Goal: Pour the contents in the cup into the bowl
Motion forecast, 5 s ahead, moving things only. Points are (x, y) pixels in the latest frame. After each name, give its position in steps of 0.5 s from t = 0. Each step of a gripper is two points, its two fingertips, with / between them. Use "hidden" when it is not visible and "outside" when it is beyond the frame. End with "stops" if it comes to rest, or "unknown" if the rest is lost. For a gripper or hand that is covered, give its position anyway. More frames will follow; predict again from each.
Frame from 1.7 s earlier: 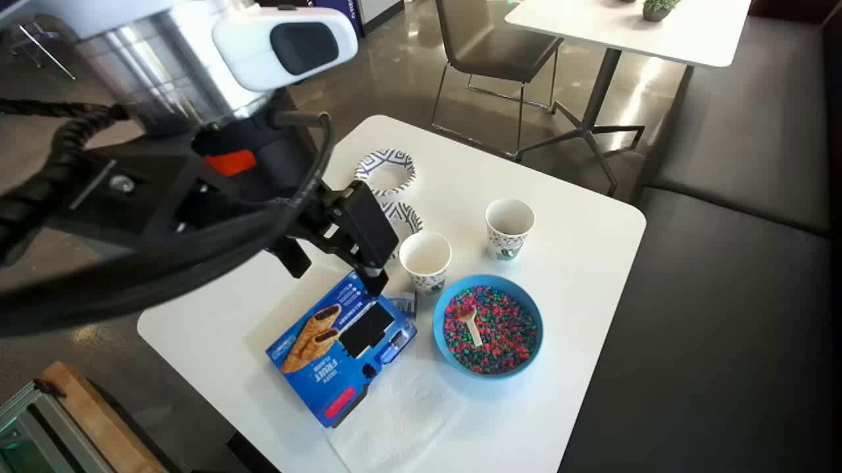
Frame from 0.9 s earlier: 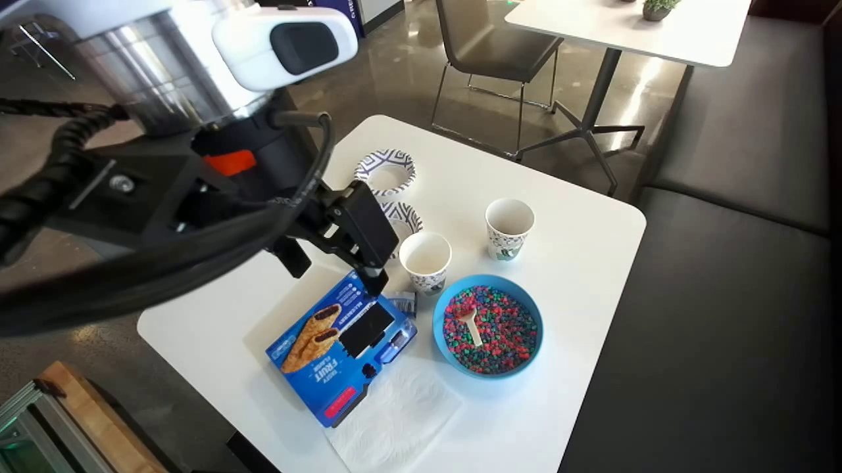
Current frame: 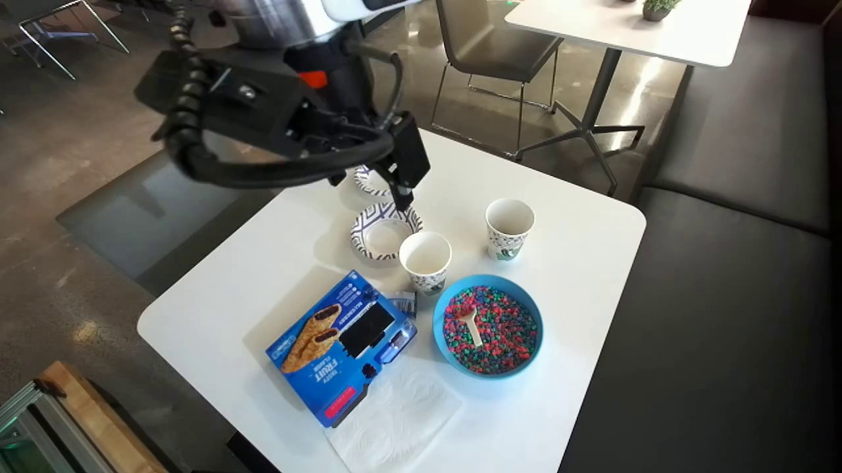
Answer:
gripper: (406, 206)/(344, 185) (473, 171)/(422, 141) (502, 187)/(462, 156) (507, 203)/(472, 172) (509, 200)/(473, 170) (504, 207)/(470, 178) (503, 218)/(470, 189) (507, 225)/(476, 198) (505, 227)/(482, 206) (501, 222)/(485, 208) (496, 217)/(492, 212)

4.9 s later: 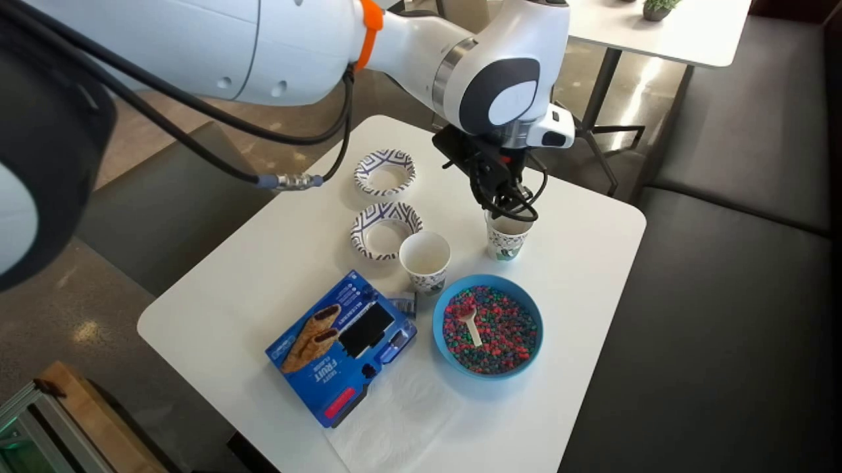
patterned paper cup: (508, 227) (501, 215) (494, 203) (478, 185) (443, 163) (420, 156) (410, 150) (397, 138) (390, 125) (382, 124) (375, 131)
gripper: (499, 219)/(489, 210) (498, 214)/(497, 213) (490, 200)/(489, 199) (467, 171)/(466, 170) (429, 149)/(427, 149) (399, 146)/(398, 146) (400, 145)/(399, 145) (381, 130)/(379, 130) (374, 115)/(373, 115) (369, 114)/(367, 114) (366, 127)/(365, 126)

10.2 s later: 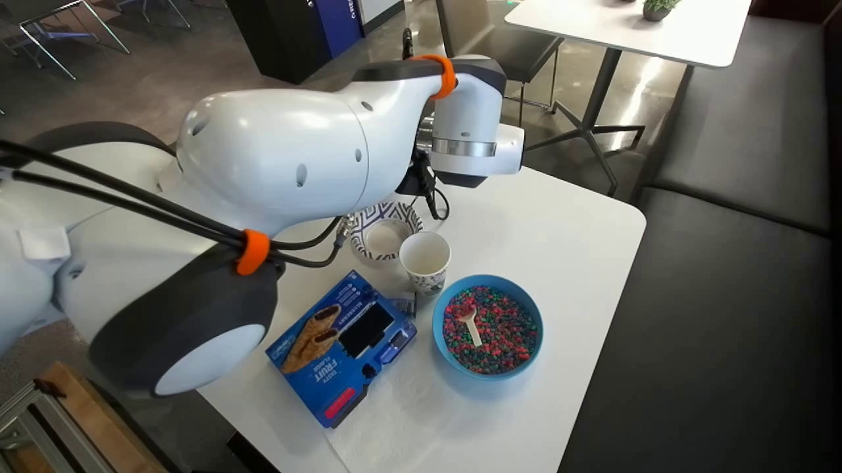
patterned paper cup: hidden hidden hidden hidden (341, 122) (342, 119) (343, 113) (346, 105) (345, 103) (341, 102) (338, 99)
gripper: (344, 137)/(343, 137) (342, 135)/(341, 134) (344, 133)/(342, 133) (344, 132)/(343, 131) (345, 130)/(344, 129) (346, 127)/(345, 127) (348, 120)/(347, 119) (351, 113)/(351, 113) (351, 112)/(350, 112) (343, 112)/(342, 112) (344, 115)/(343, 114)

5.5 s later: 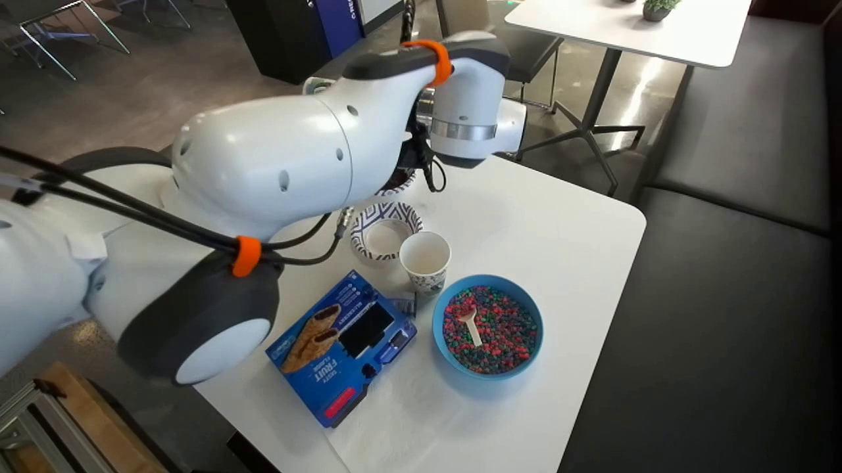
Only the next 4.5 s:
patterned paper cup: (335, 96) (382, 81) (403, 93) (423, 102) (442, 108) (467, 120) (495, 142) (508, 172) (507, 181) (505, 184)
gripper: (341, 104)/(340, 103) (356, 77)/(355, 77) (399, 92)/(398, 92) (424, 104)/(423, 104) (426, 104)/(425, 104) (453, 113)/(451, 113) (480, 139)/(479, 139) (492, 168)/(491, 168) (494, 178)/(486, 178) (499, 151)/(466, 151)

